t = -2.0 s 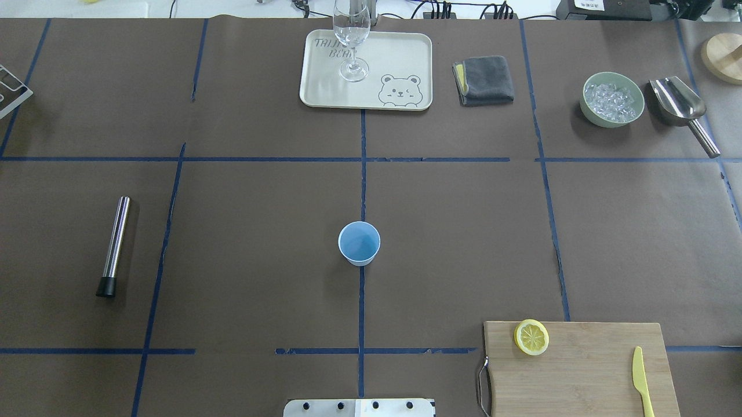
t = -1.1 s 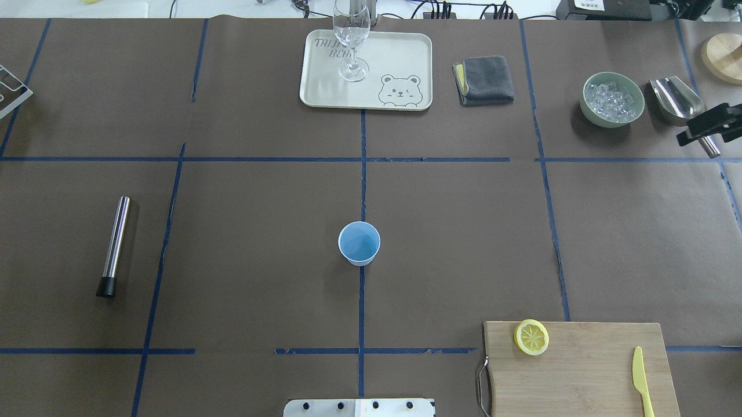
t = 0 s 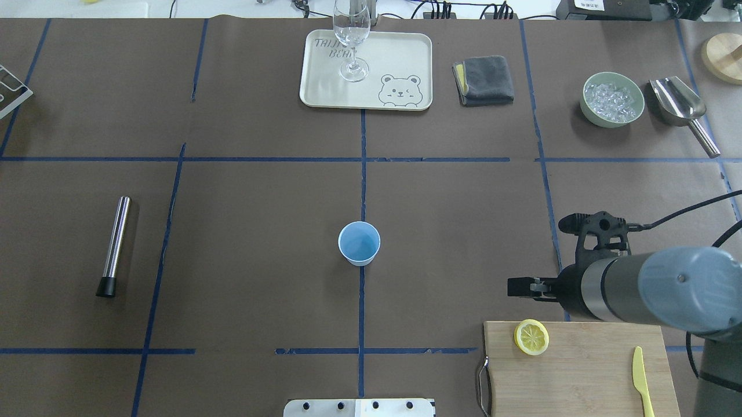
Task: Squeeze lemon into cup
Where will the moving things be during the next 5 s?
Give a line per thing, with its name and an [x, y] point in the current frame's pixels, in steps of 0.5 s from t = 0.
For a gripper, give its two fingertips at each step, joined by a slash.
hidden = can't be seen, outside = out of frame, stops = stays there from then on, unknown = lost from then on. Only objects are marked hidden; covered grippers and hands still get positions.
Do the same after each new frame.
robot's right gripper: [506, 300]/[555, 304] [501, 331]/[549, 332] [502, 345]/[549, 344] [505, 346]/[551, 346] [504, 347]/[548, 347] [503, 348]/[546, 347] [504, 347]/[547, 346] [505, 343]/[547, 342] [505, 340]/[548, 341] [508, 340]/[542, 340] [508, 339]/[540, 339]

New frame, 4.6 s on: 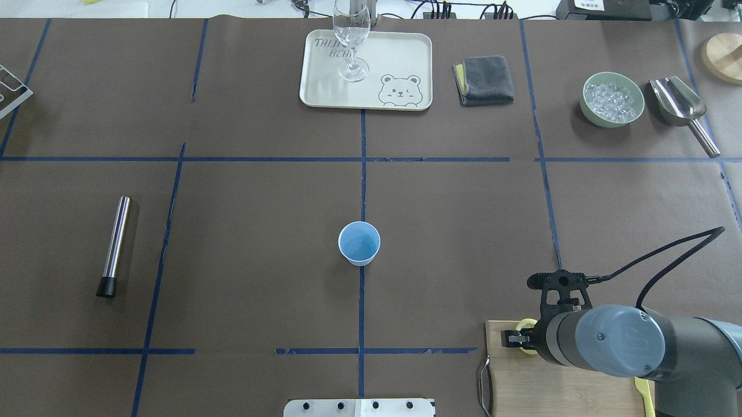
yellow lemon slice: [531, 336] [530, 335] [529, 334] [528, 333] [529, 329] [524, 317] [504, 293] [442, 249] [380, 218] [365, 233] [357, 249]
robot's right gripper: [508, 340]/[542, 340] [508, 338]/[539, 339] [508, 338]/[538, 338] [509, 337]/[536, 337] [511, 334]/[536, 334] [513, 325]/[541, 326] [491, 296]/[524, 301] [416, 242]/[448, 249] [360, 212]/[390, 220] [344, 228]/[374, 236] [339, 247]/[370, 254]

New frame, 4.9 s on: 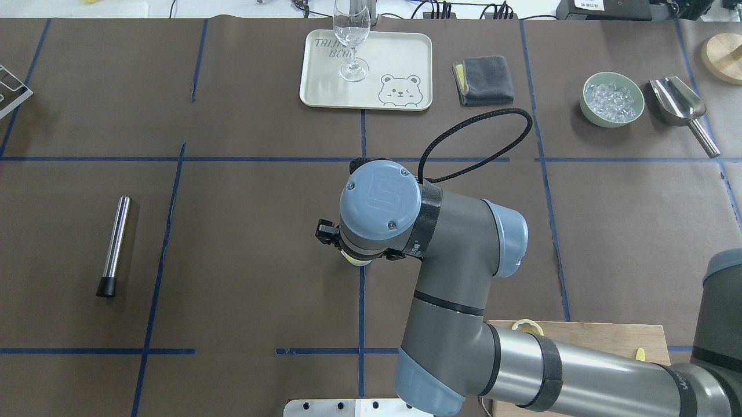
robot's left gripper: outside outside outside outside outside outside outside/[29, 182] [54, 206]/[105, 207] [78, 218]/[123, 219] [85, 217]/[127, 218] [92, 221]/[133, 223]
robot's right gripper: [340, 246]/[370, 253] [341, 244]/[371, 251] [342, 241]/[374, 249] [335, 236]/[382, 247] [393, 196]/[441, 203] [496, 156]/[544, 154] [598, 130]/[644, 124] [666, 137]/[708, 132] [680, 143]/[721, 139] stops

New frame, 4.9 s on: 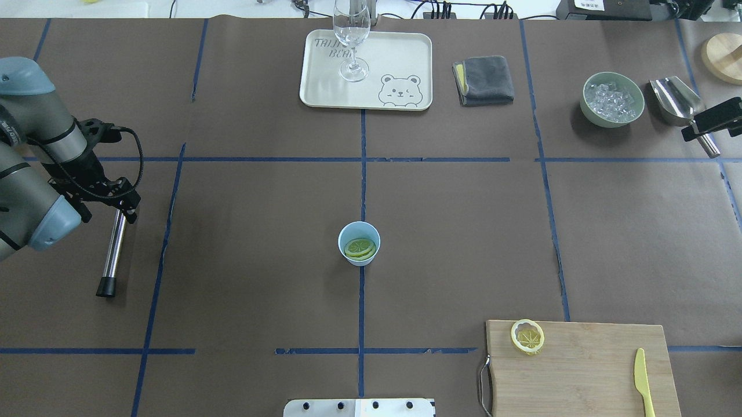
steel muddler with black tip: [115, 247] [114, 247] [114, 247] [114, 235] [115, 219] [153, 172] [200, 122] [240, 111] [277, 112] [295, 177] [311, 199]
robot's left gripper: [90, 220]/[132, 222] [95, 225]/[136, 227] [101, 228]/[132, 230] [114, 227]/[126, 228] [119, 191]/[132, 194] [157, 116]/[172, 121] [207, 101]/[223, 104] [244, 76]/[261, 76] [256, 105]/[274, 103] [276, 171]/[293, 169] [313, 195]/[329, 193]
robot's right gripper: [681, 139]/[722, 135] [681, 138]/[722, 134] [680, 137]/[721, 133] [680, 137]/[721, 133] [680, 137]/[721, 134] [683, 142]/[724, 140] [705, 148]/outside [716, 153]/outside [724, 164]/outside stops

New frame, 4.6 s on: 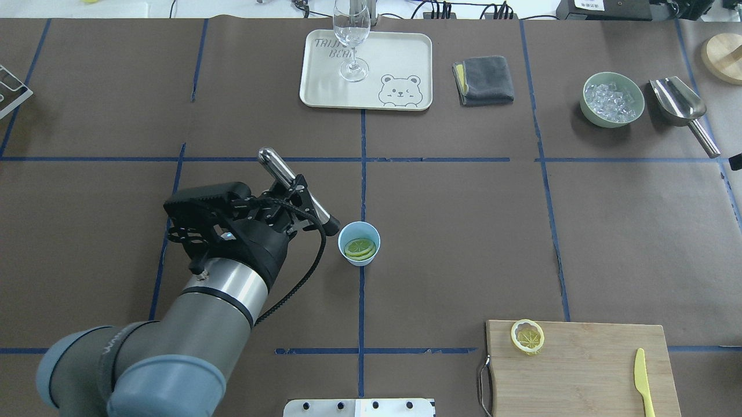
steel muddler with black tip: [299, 192] [315, 201] [330, 209] [340, 216] [344, 223] [343, 218] [330, 174] [296, 143] [224, 141] [155, 163] [102, 206]
robot's left gripper: [284, 180]/[301, 178] [316, 196]/[332, 195] [324, 202]/[340, 201] [329, 208]/[344, 207] [331, 214]/[346, 213] [333, 208]/[348, 208] [317, 158]/[334, 158] [275, 118]/[291, 117] [215, 124]/[230, 124] [150, 145]/[166, 148] [97, 187]/[112, 188]
robot's right gripper: [727, 168]/outside [727, 168]/outside [728, 170]/outside [729, 170]/outside [729, 170]/outside [729, 170]/outside [733, 173]/outside outside outside outside outside

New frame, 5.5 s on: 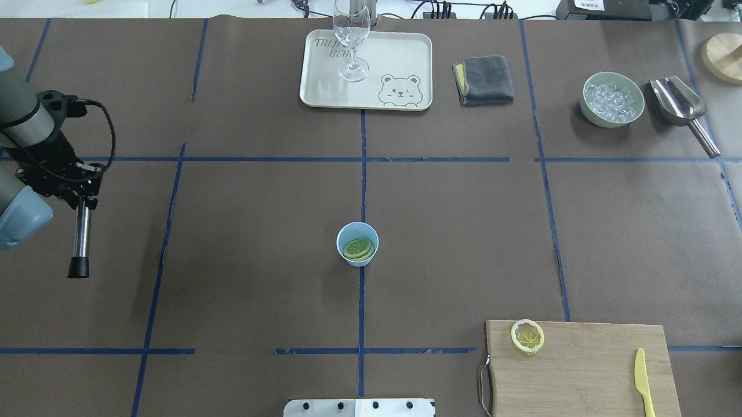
robot's left gripper: [76, 208]/[90, 208] [78, 210]/[92, 210] [70, 206]/[105, 206] [56, 174]/[102, 175] outside/[9, 127] outside outside outside outside stops

